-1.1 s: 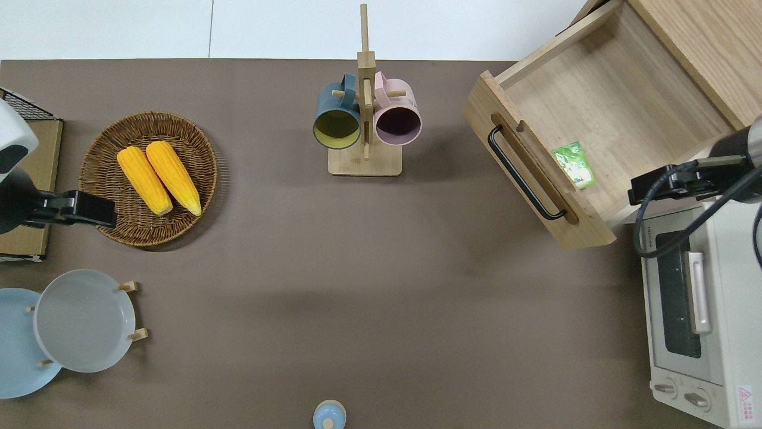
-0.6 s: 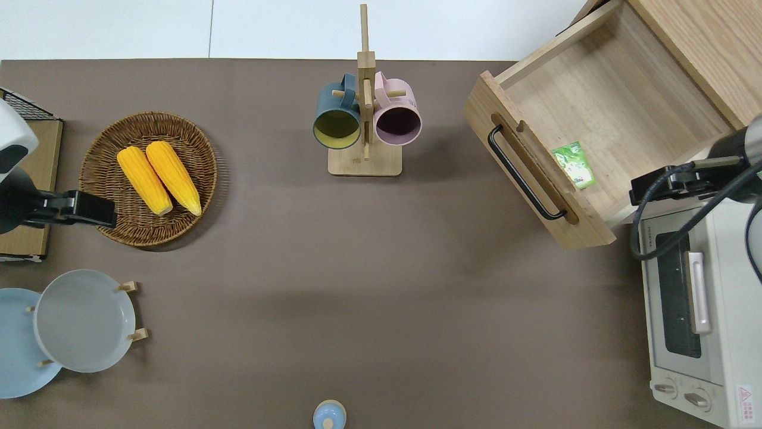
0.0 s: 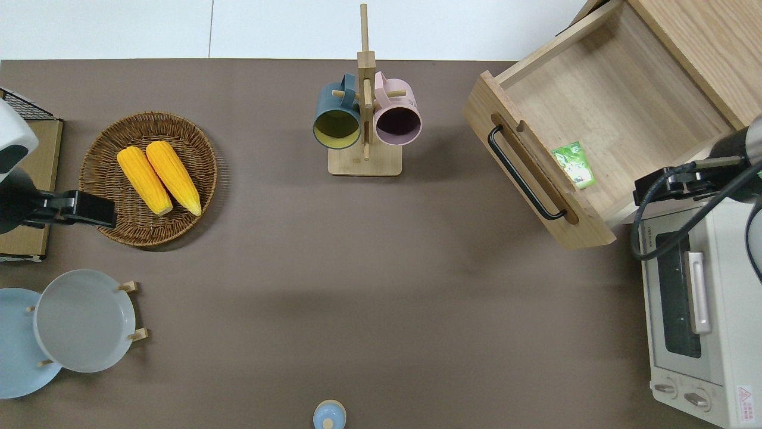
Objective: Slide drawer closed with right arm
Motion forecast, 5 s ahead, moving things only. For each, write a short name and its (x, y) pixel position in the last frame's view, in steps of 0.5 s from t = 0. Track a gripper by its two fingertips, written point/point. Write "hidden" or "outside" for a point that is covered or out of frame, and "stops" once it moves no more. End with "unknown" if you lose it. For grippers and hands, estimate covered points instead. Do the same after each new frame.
right gripper: (635, 184)/(636, 200) (644, 182)/(645, 198) (647, 181)/(649, 198) (611, 191)/(614, 207) (576, 200)/(578, 216) (544, 206)/(548, 220) (516, 208)/(522, 220) (491, 208)/(498, 218) (500, 189)/(507, 198) (511, 171)/(518, 180) (528, 159)/(535, 169)

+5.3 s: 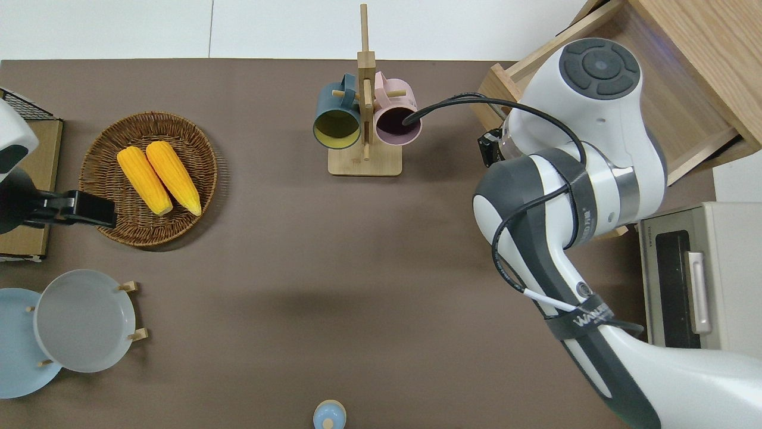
wooden drawer with black handle: (602, 120) (631, 101) (660, 82) (684, 65) (702, 54) (710, 48) stops
right gripper: (539, 151)/(547, 161) (570, 132)/(577, 142) (601, 114)/(608, 123) (627, 98)/(634, 108) (647, 88)/(654, 97) (659, 83)/(666, 93) (655, 84)/(662, 94) (641, 90)/(648, 100) (604, 119)/(610, 129) (587, 162)/(591, 176) (612, 193)/(616, 209)

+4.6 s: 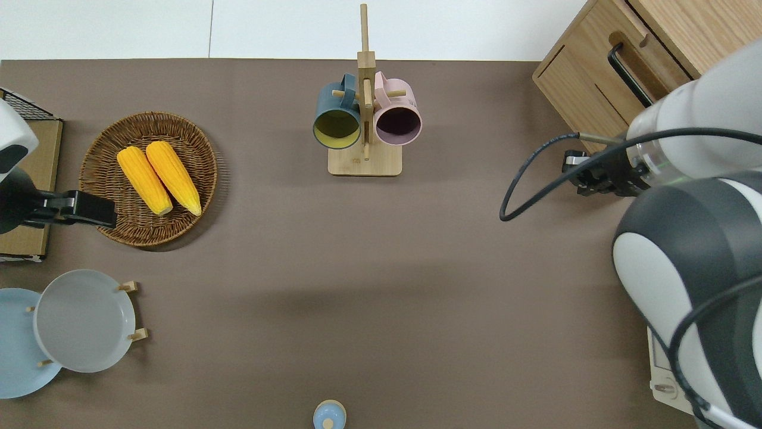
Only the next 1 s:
right gripper: (583, 170)/(587, 186) (616, 197)/(620, 213) (610, 199)/(613, 216)

